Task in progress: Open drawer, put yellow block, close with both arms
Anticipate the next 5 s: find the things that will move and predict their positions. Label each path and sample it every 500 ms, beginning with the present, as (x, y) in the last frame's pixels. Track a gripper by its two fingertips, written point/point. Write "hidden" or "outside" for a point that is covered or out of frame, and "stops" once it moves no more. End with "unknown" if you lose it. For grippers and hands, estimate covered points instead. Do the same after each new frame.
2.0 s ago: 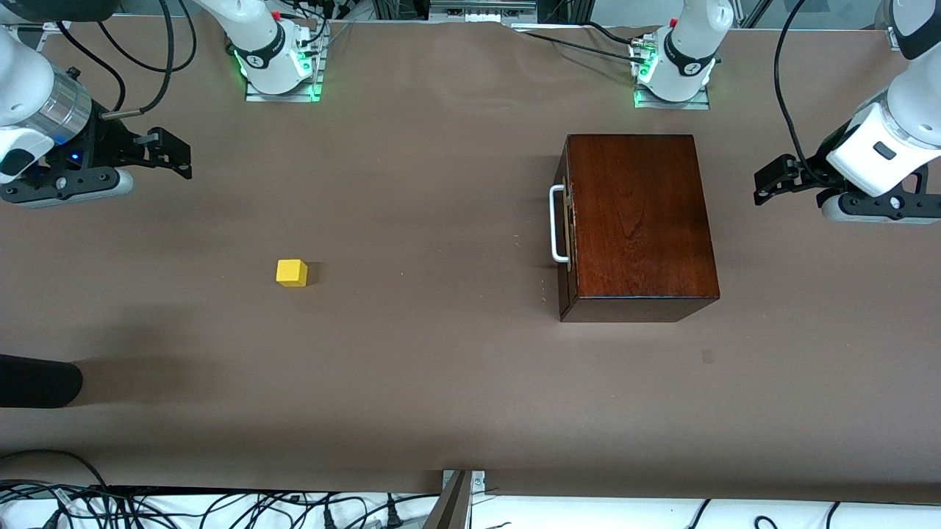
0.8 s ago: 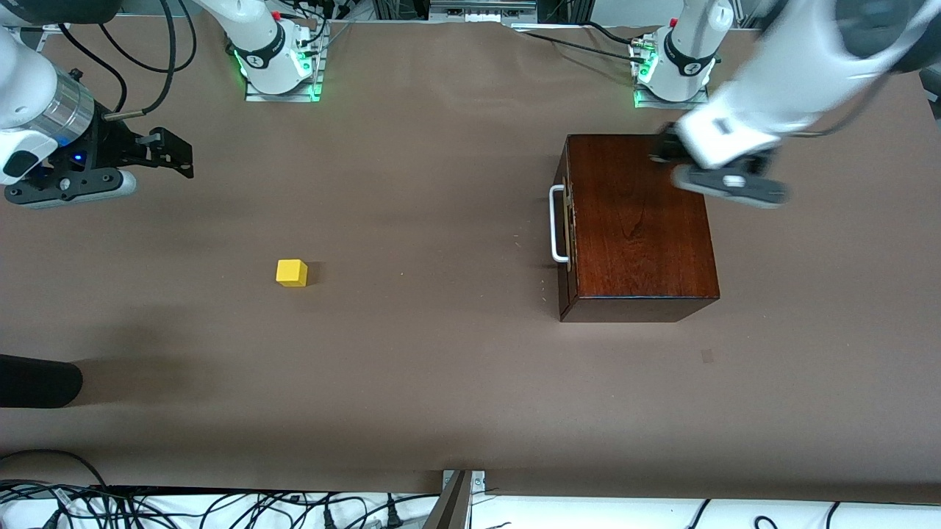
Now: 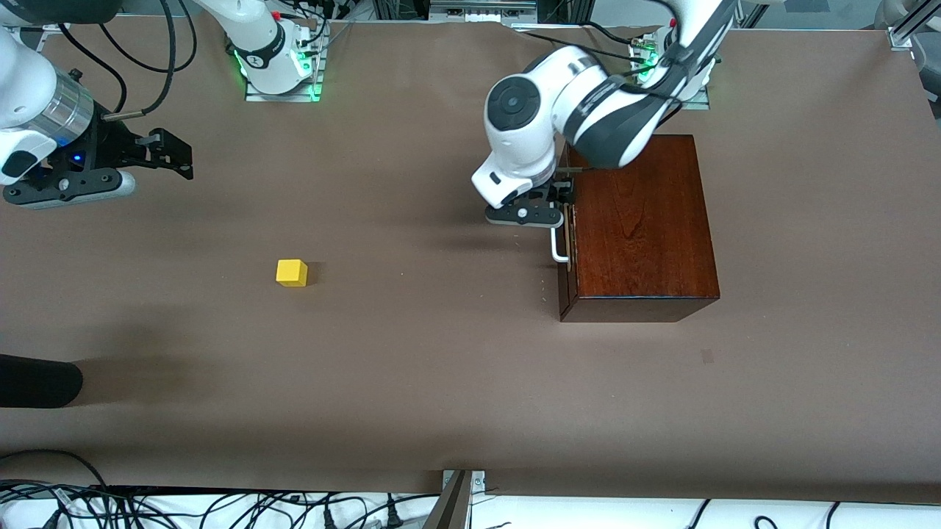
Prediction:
wooden drawer with white handle: (625, 226) (625, 226) (625, 226) (625, 226) (624, 226) (617, 226) (592, 226) (579, 226) stops
robot's left gripper: (514, 204)/(558, 207) (526, 224)/(568, 226) (524, 226)/(565, 227) (519, 224)/(560, 224) (519, 226)/(559, 226) (510, 222)/(549, 220) (482, 222)/(521, 220) (466, 224)/(506, 222) (494, 227)/(540, 224) (618, 227)/(674, 223) (726, 213)/(786, 219)
robot's right gripper: (129, 183)/(188, 174) (131, 186)/(191, 177) (140, 201)/(199, 192) (140, 201)/(199, 192) (140, 201)/(199, 192) (144, 206)/(202, 197) (180, 238)/(231, 229) (216, 264)/(263, 254) (239, 274)/(282, 268) (261, 271)/(300, 267) (268, 268)/(305, 265)

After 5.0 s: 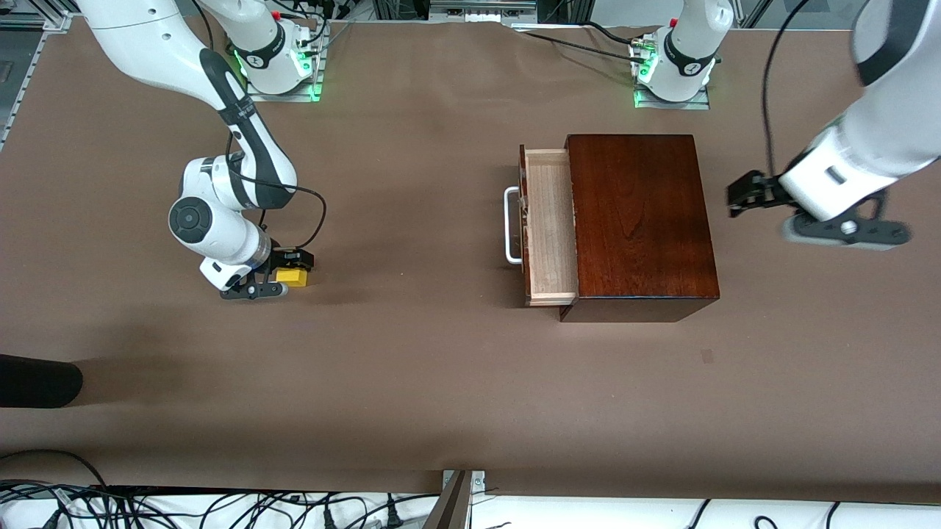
yellow block: (291, 273) (311, 273) (347, 271) (438, 231) (519, 186) (550, 178) (546, 197) (545, 204) stops
robot's left gripper: (733, 212)/(792, 218) (759, 205)/(818, 209) stops
robot's right gripper: (269, 268)/(305, 265) (277, 273)/(299, 272) (296, 281)/(321, 274) (419, 233)/(439, 215) (513, 188)/(527, 167) (540, 192)/(547, 172) (536, 210)/(539, 190) (537, 214)/(539, 194) (536, 218)/(538, 193) (541, 214)/(546, 179) (470, 222)/(490, 184)

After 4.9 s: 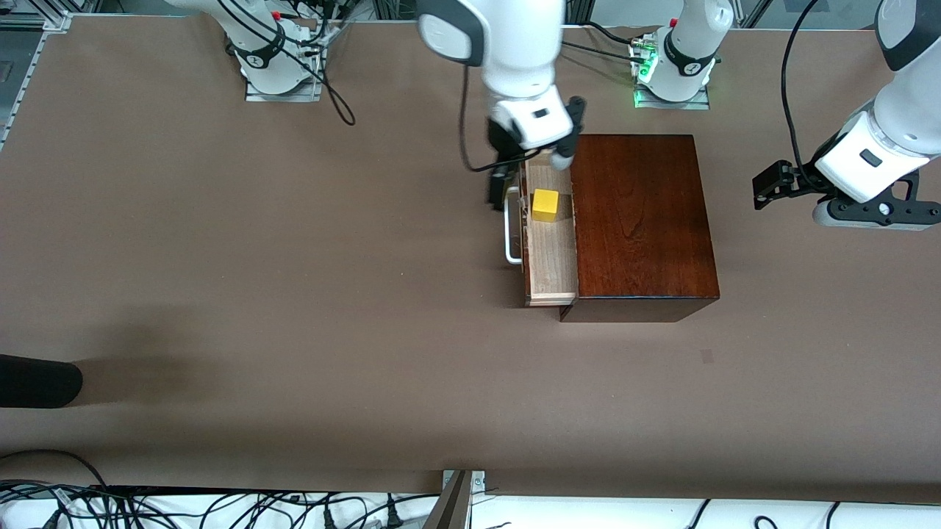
wooden drawer with white handle: (579, 226) (579, 226) (579, 226) (579, 226) (579, 226) (579, 226) (579, 226) (579, 226) (587, 226) (609, 226) (624, 226)
robot's left gripper: (757, 204)/(816, 208) (754, 204)/(813, 208) (735, 195)/(794, 205) (627, 168)/(677, 192) (518, 152)/(556, 186) (454, 165)/(484, 203) (434, 178)/(445, 216) (488, 214)/(492, 254) (506, 211)/(508, 250) (527, 211)/(532, 251) (541, 211)/(549, 252)
robot's right gripper: (499, 209)/(513, 172) (362, 254)/(404, 214) (218, 217)/(278, 192) (104, 198)/(166, 188) (96, 189)/(158, 181) (114, 186)/(173, 181) stops

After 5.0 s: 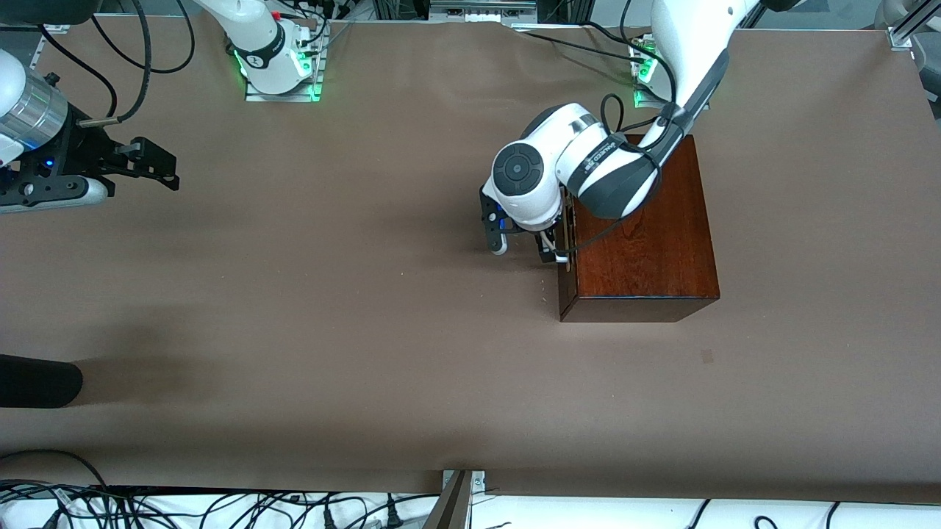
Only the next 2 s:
robot's left gripper: (542, 211)/(550, 252) (545, 210)/(554, 251) (577, 183)/(610, 221) (716, 207)/(773, 231) (758, 205)/(817, 204)

